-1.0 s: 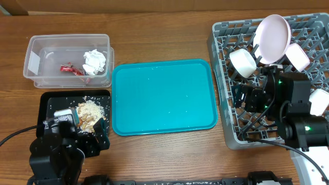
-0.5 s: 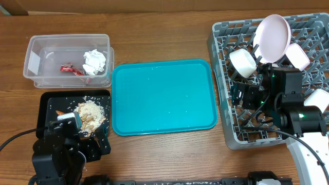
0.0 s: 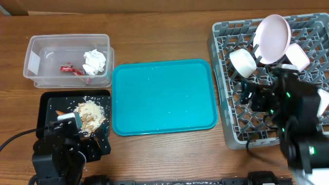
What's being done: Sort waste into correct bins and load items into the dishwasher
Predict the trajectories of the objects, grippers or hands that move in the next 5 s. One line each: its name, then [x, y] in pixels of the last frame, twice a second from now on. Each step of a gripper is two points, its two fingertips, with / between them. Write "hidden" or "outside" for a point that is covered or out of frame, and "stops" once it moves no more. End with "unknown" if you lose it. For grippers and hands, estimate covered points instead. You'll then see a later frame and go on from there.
robot's left gripper: [73, 133]/[104, 126] [73, 133]/[104, 126] [73, 133]/[104, 126] [73, 133]/[104, 126] [73, 133]/[104, 126] [73, 135]/[104, 127] [83, 114]/[112, 112] [89, 108]/[117, 108] [92, 108]/[119, 109] stops
robot's right gripper: [243, 81]/[273, 83] [250, 95]/[281, 93] [238, 103]/[264, 102] stops

